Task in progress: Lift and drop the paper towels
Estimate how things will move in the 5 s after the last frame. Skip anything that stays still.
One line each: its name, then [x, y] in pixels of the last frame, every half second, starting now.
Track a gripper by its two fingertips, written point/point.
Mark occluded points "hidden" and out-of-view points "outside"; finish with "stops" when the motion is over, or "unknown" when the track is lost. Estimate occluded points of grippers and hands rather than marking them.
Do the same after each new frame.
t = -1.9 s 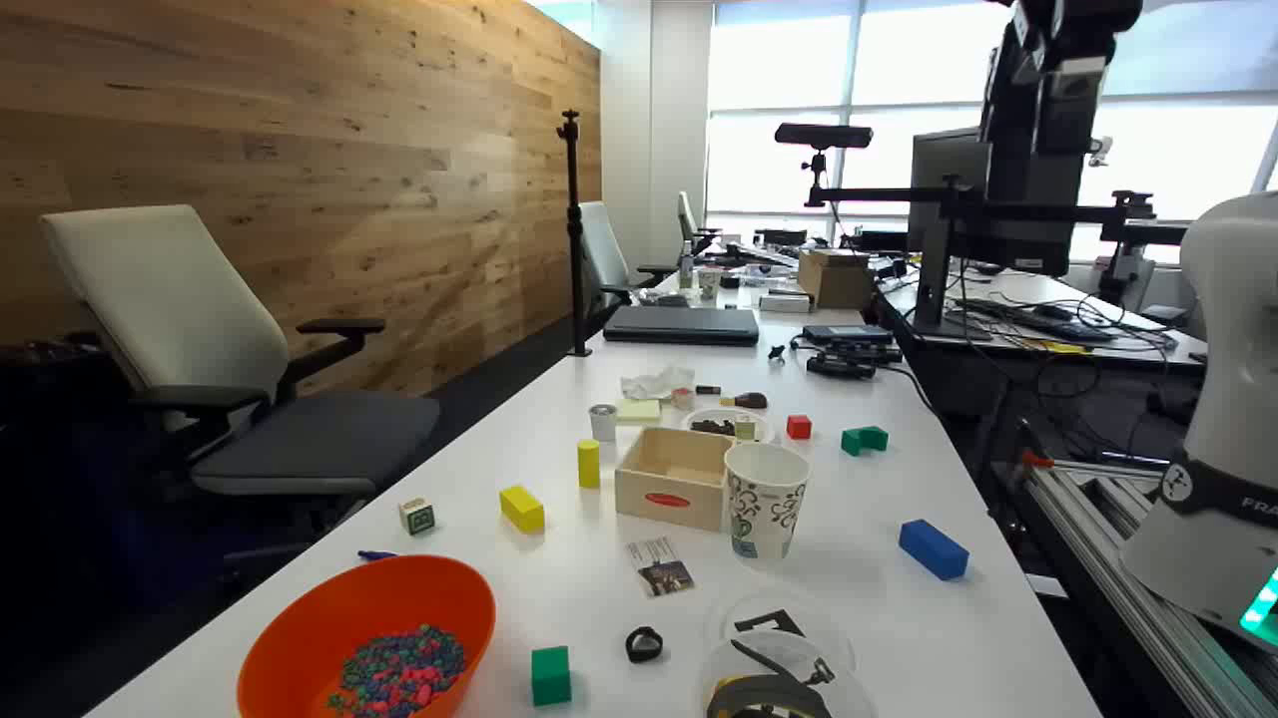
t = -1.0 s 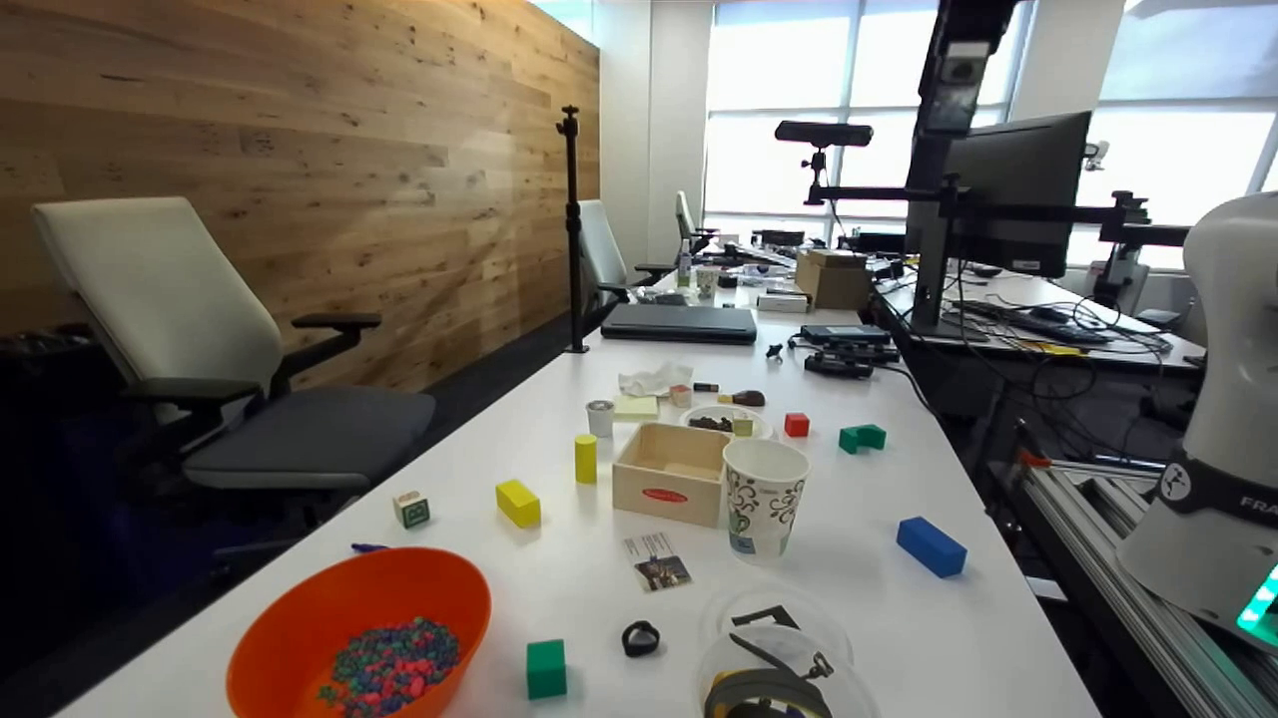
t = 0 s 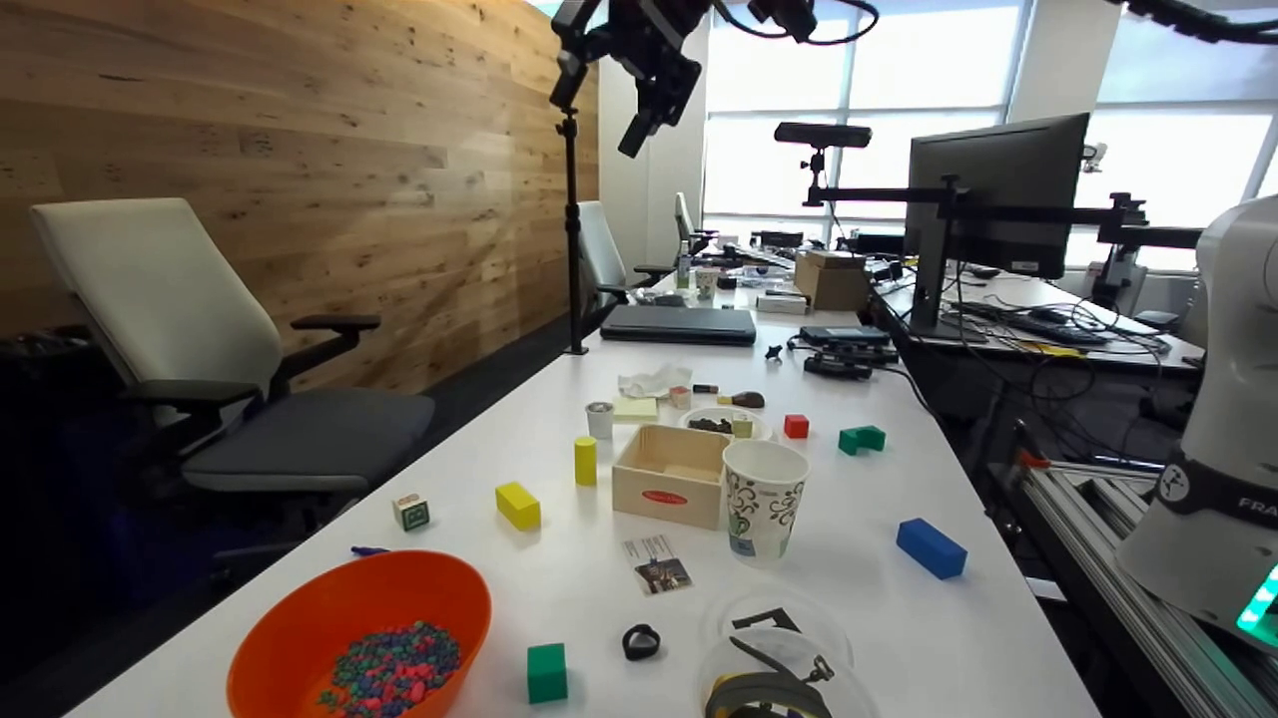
gripper: [623, 153]/[561, 109] [604, 146]/[545, 120] [600, 161]/[541, 142] [571, 222]/[510, 214] [592, 240]/[537, 242] [662, 229]/[614, 251] [680, 248]/[637, 277] [680, 246]/[636, 275] [680, 250]/[637, 278] [697, 286]/[654, 308] [675, 299]/[630, 315]

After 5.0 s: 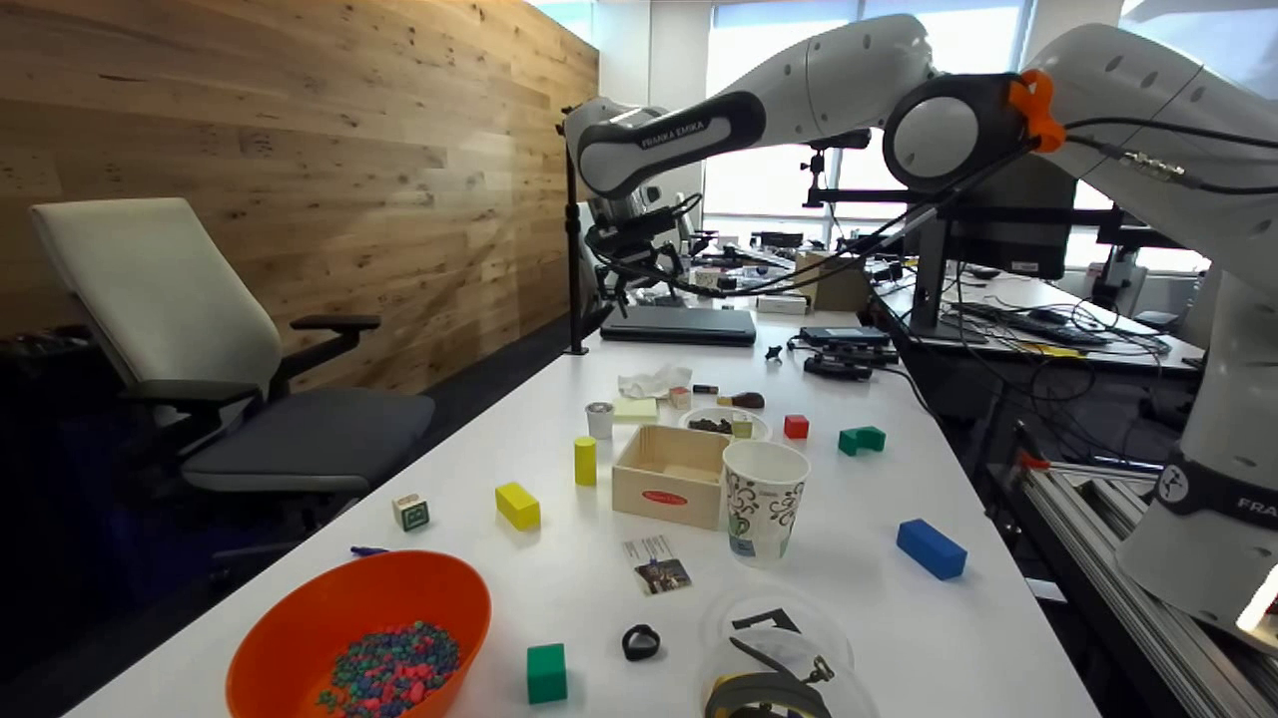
crumpled white paper towel: [655, 383] [655, 383] [655, 383] [655, 382] [655, 381] [657, 369] [667, 355] [678, 363] [674, 372] [668, 381] [667, 381]
gripper: [675, 299]/[630, 315] [661, 343]/[616, 351] [682, 366]/[638, 373] [679, 382]/[637, 386] [675, 387]/[646, 389] [665, 376]/[659, 376] [675, 356]/[673, 357] [685, 366]/[683, 367] [679, 377]/[678, 377] [687, 373]/[667, 376] [698, 346]/[658, 353]

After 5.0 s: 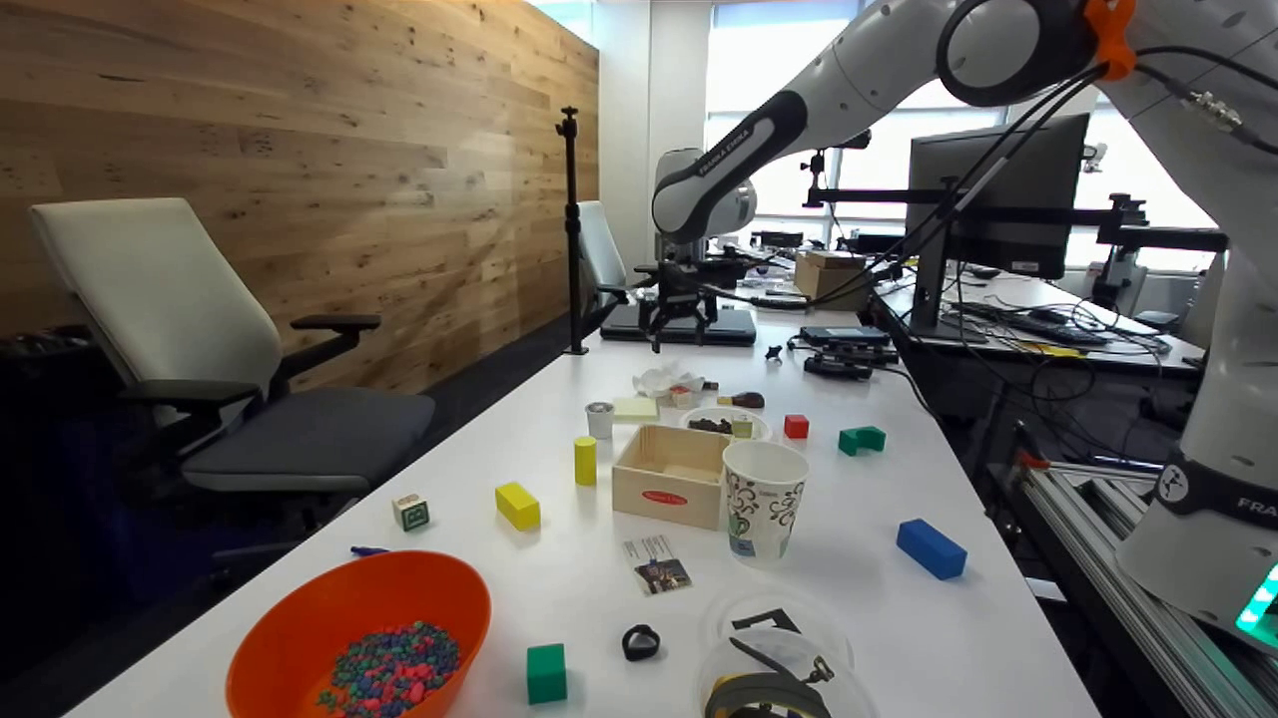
gripper: [698, 346]/[658, 353] [708, 330]/[674, 343] [704, 331]/[673, 344] [684, 333]/[665, 351] [662, 345]/[656, 362] [678, 348]/[674, 363] [671, 360]/[665, 379] [667, 371]/[661, 388] [662, 379]/[660, 386] [658, 372]/[658, 372] [662, 356]/[662, 357]

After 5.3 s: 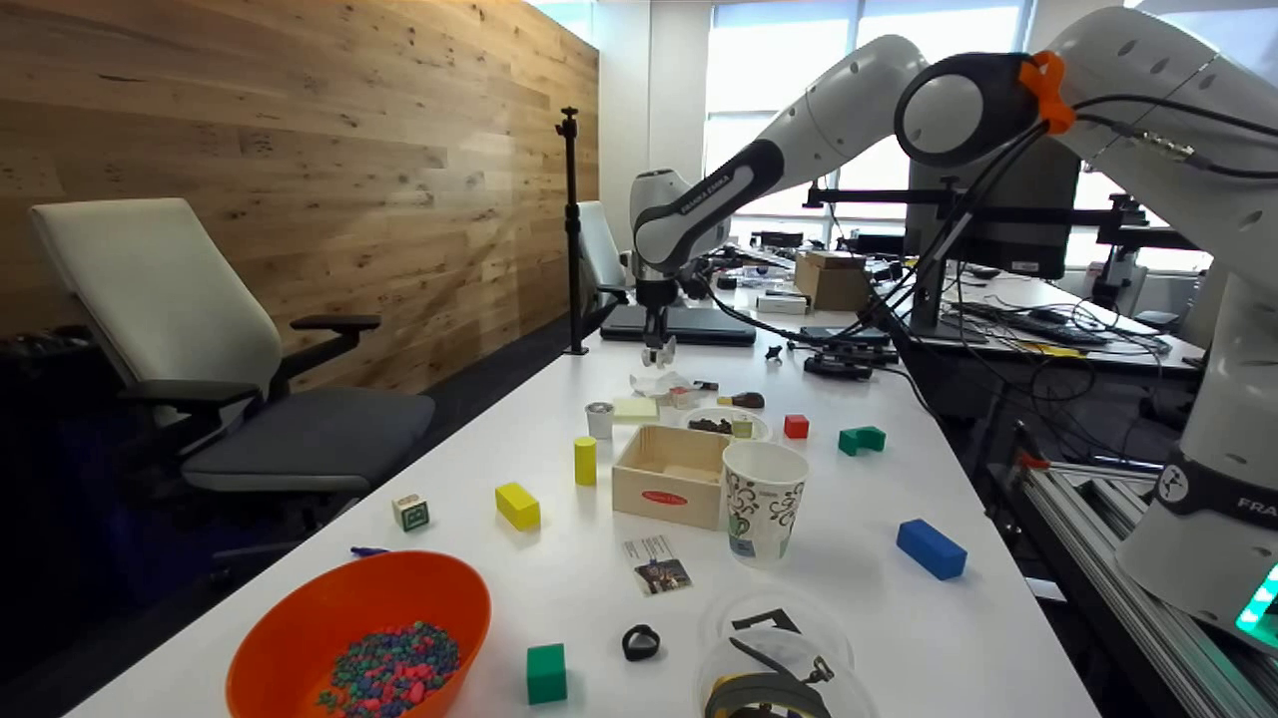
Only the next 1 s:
gripper: [658, 358]/[657, 360] [657, 336]/[652, 349] [676, 306]/[659, 323]

